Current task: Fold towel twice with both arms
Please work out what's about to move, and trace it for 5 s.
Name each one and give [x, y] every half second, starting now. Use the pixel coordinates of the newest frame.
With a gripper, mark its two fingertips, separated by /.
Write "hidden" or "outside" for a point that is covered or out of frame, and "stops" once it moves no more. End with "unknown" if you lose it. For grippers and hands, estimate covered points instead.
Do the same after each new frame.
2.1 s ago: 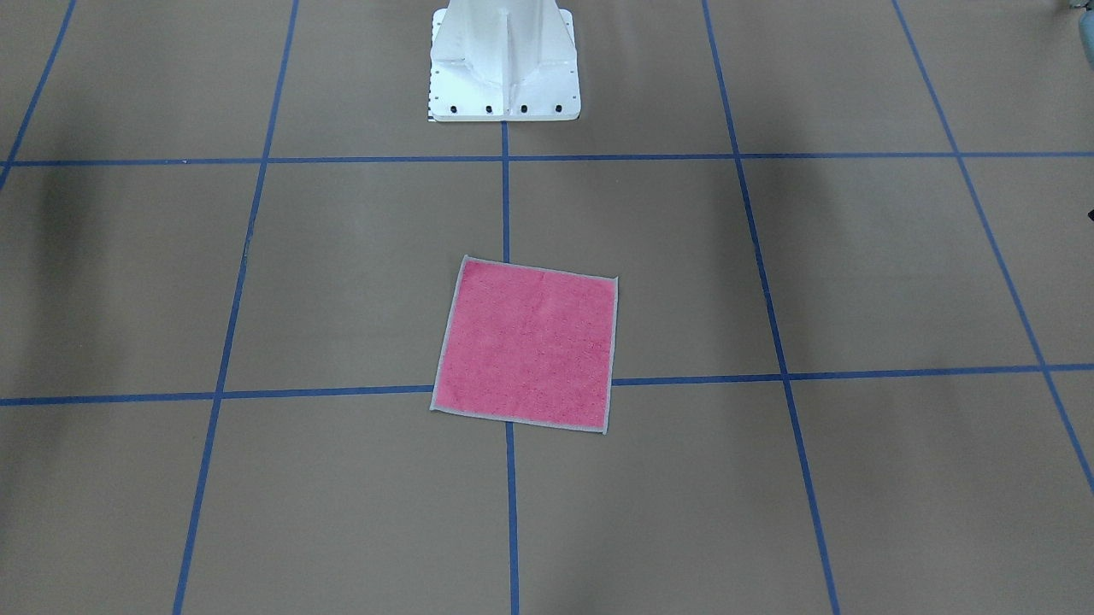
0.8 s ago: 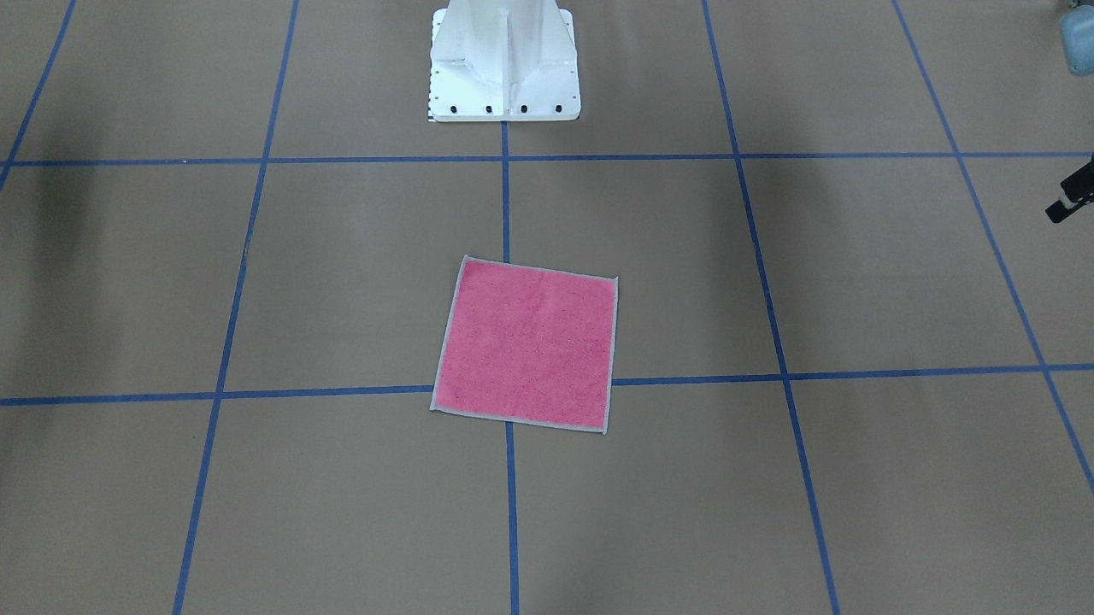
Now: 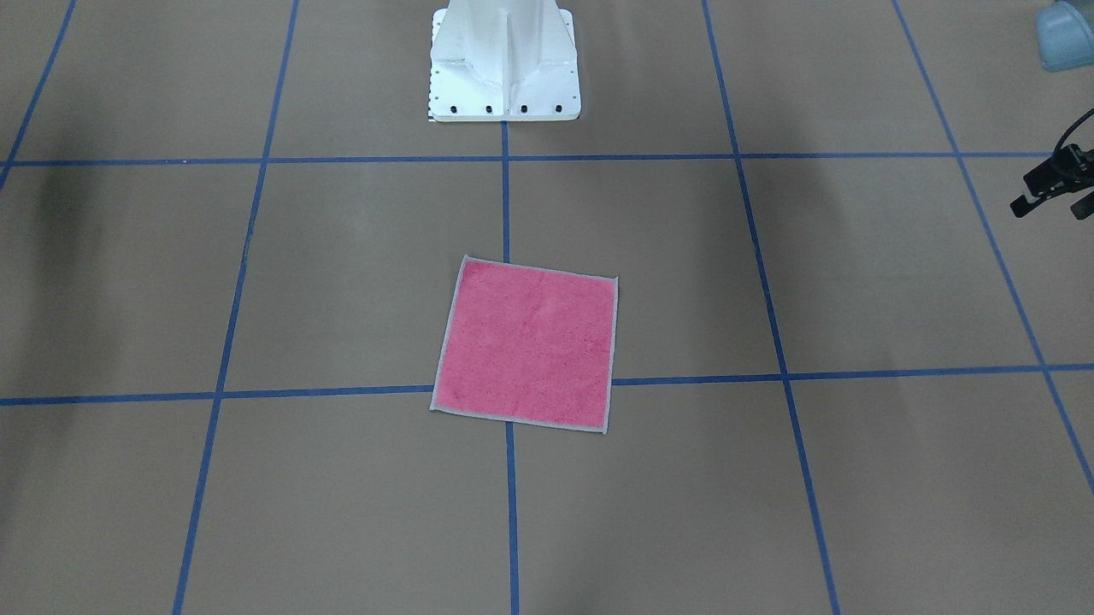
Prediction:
robot's left gripper: [1071, 216]/[1015, 213] [1043, 219]/[989, 218] [972, 236]/[921, 237] [889, 250]/[839, 253] [838, 266]/[787, 272] [796, 275]/[744, 282] [783, 275]/[731, 282] [772, 275]/[719, 282] [769, 275]/[717, 282] [752, 277]/[701, 286] [665, 278]/[615, 289]
robot's right gripper: outside outside [58, 263]/outside [219, 269]/[167, 255] [390, 250]/[346, 229] [466, 245]/[429, 225] [482, 271]/[449, 250] [483, 271]/[453, 251] [479, 269]/[458, 254] [473, 261]/[472, 260] [468, 261]/[468, 261]

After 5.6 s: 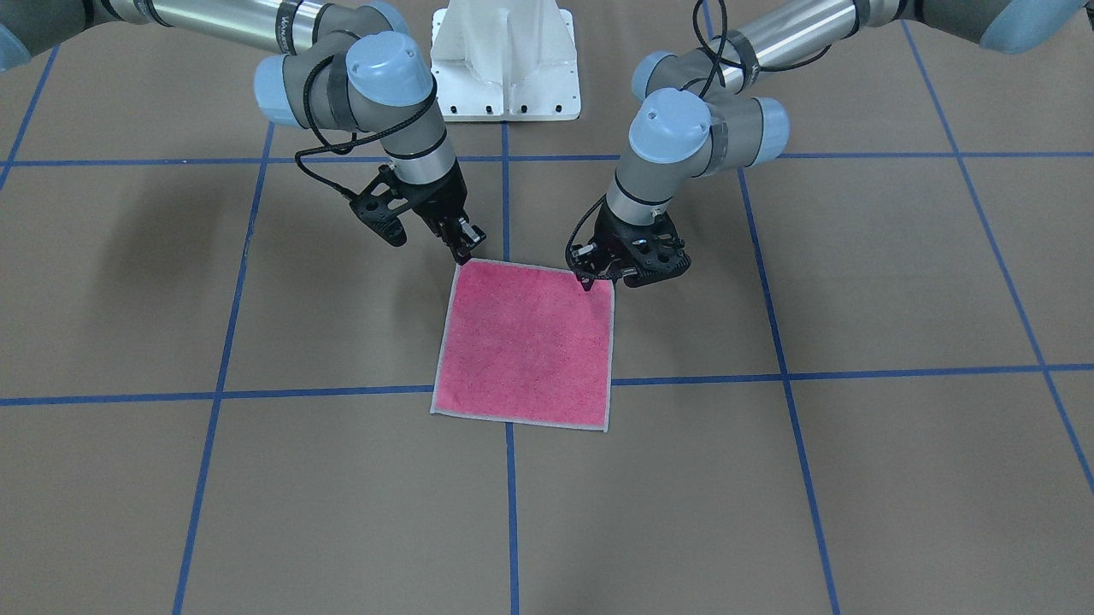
pink and grey towel: [527, 343] [526, 343] [525, 343] [524, 343] [523, 342] [515, 317] [505, 288] [497, 265] [491, 248] [491, 254] [491, 262]
robot's left gripper: [609, 282]/[583, 288] [612, 280]/[589, 286] [619, 276]/[602, 280] [612, 276]/[603, 278] [605, 274]/[605, 274] [585, 236]/[584, 237] [558, 193]/[558, 193] [553, 184]/[553, 184] [553, 183]/[553, 183] [551, 180]/[551, 180] [560, 198]/[560, 198]
robot's right gripper: [465, 262]/[465, 262] [465, 262]/[465, 262] [465, 262]/[465, 262] [464, 262]/[464, 262] [462, 262]/[462, 262] [437, 237]/[437, 237] [424, 218]/[424, 218] [424, 191]/[424, 191] [427, 168]/[427, 168] [430, 164]/[430, 164] [413, 197]/[413, 197]

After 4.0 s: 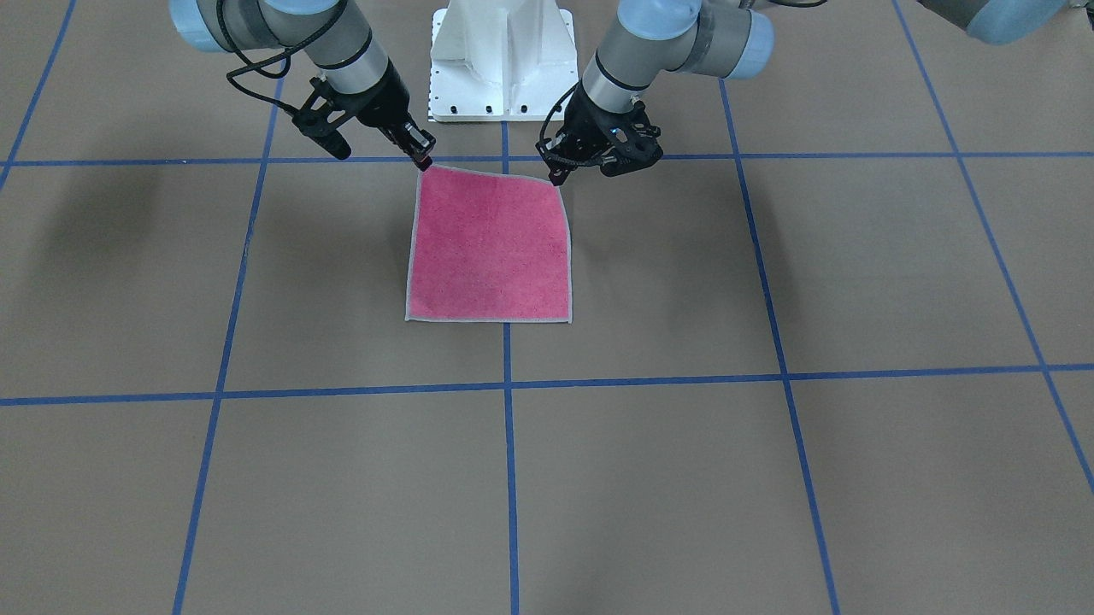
pink and grey towel: [491, 246] [491, 254] [491, 263] [491, 271] [489, 279] [489, 282] stops
robot's left gripper: [553, 183]/[553, 183] [551, 180]/[551, 180] [561, 201]/[561, 201] [568, 223]/[568, 223] [568, 245]/[568, 245] [566, 264]/[566, 264] [569, 276]/[568, 276] [574, 286]/[573, 286] [575, 289]/[575, 289] [568, 295]/[568, 295] [569, 299]/[568, 299]
robot's right gripper: [427, 167]/[427, 167] [430, 165]/[430, 165] [413, 201]/[413, 201] [417, 234]/[417, 234] [419, 253]/[419, 253] [424, 267]/[424, 267] [425, 275]/[425, 275] [422, 281]/[422, 281] stops

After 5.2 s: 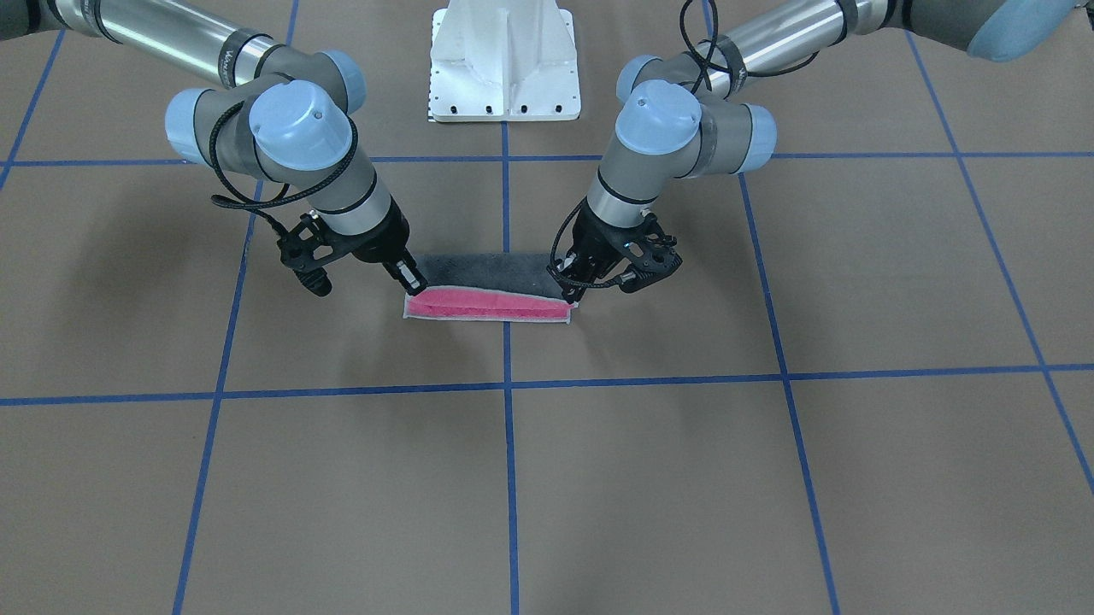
pink and grey towel: [489, 289] [490, 291] [491, 292] [491, 292] [491, 292] [491, 292] [490, 291] [488, 287] [486, 283] [487, 270] [488, 251]
robot's left gripper: [570, 300]/[568, 300] [587, 297]/[555, 310] stops
robot's right gripper: [420, 291]/[417, 288] [428, 300]/[412, 279] [433, 303]/[402, 262] [442, 289]/[408, 253] [436, 288]/[405, 257] [435, 284]/[408, 258] [432, 283]/[411, 263] [423, 277]/[419, 274] [424, 266]/[423, 265] [438, 229]/[437, 228] [455, 194]/[454, 193]

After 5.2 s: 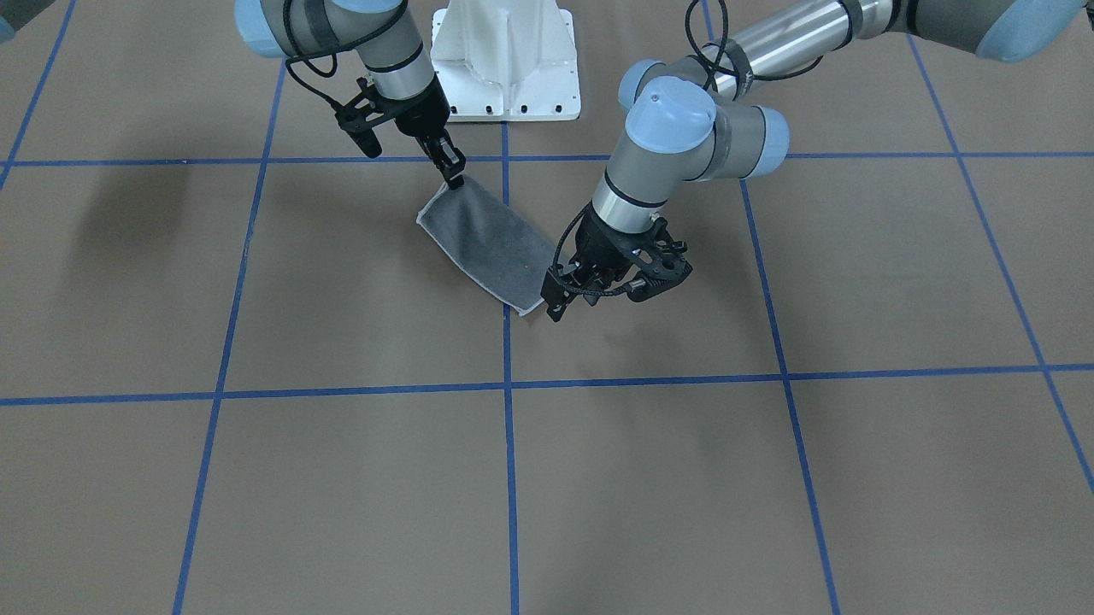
pink and grey towel: [489, 244] [490, 239] [492, 233] [493, 230] [494, 229] [494, 229] [493, 230] [492, 230] [496, 252] [501, 280] [505, 303]
robot's left gripper: [587, 304]/[553, 318] [586, 301]/[552, 315] [593, 294]/[559, 308] [588, 271]/[559, 282] [570, 253]/[548, 261] [566, 252]/[547, 258] [563, 254]/[551, 257] [556, 255]/[556, 256] [548, 271]/[548, 271] [530, 323]/[530, 323] [536, 348]/[521, 352]
robot's right gripper: [460, 184]/[459, 183] [470, 167]/[466, 163] [476, 170]/[453, 149] [449, 201]/[416, 170] [427, 229]/[394, 196] [426, 233]/[393, 199] [425, 232]/[392, 198] [419, 235]/[387, 199] [411, 241]/[379, 205] [403, 250]/[371, 213] [400, 254]/[367, 218]

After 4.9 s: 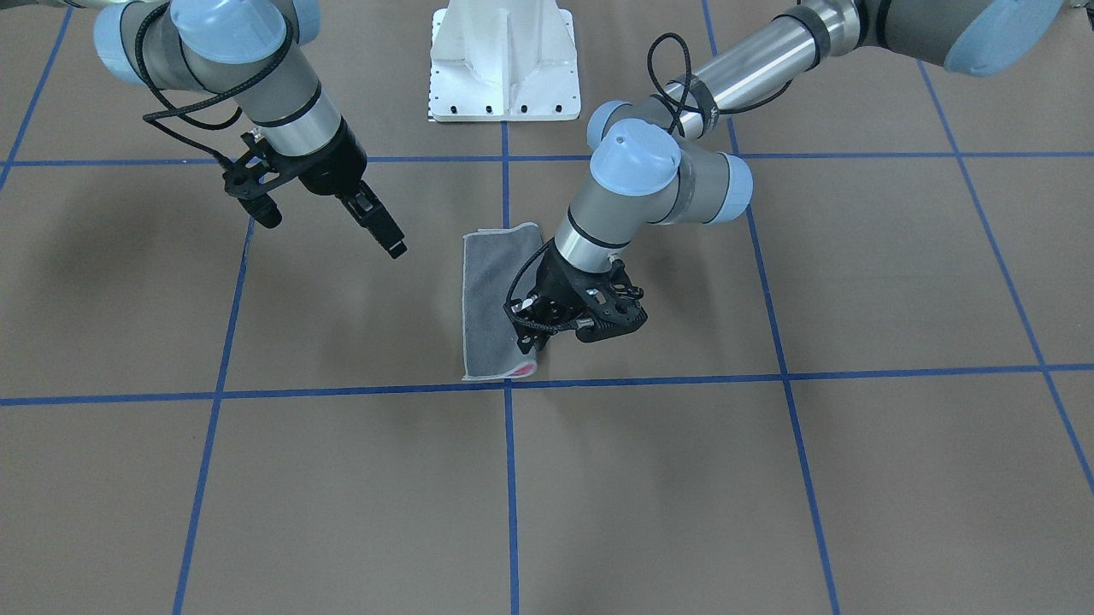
pink and grey towel: [504, 302] [506, 303] [507, 304] [508, 304] [508, 304] [507, 303] [506, 302] [508, 297] [515, 285] [523, 274] [528, 265]
robot's left gripper: [529, 347]/[524, 348] [559, 326]/[516, 335] [566, 278]/[540, 286] [551, 243]/[533, 250] [542, 229]/[525, 234] [539, 232]/[522, 238] [528, 237]/[524, 239] [521, 227]/[521, 227] [531, 221]/[530, 221] [535, 210]/[535, 210] [542, 192]/[542, 192]

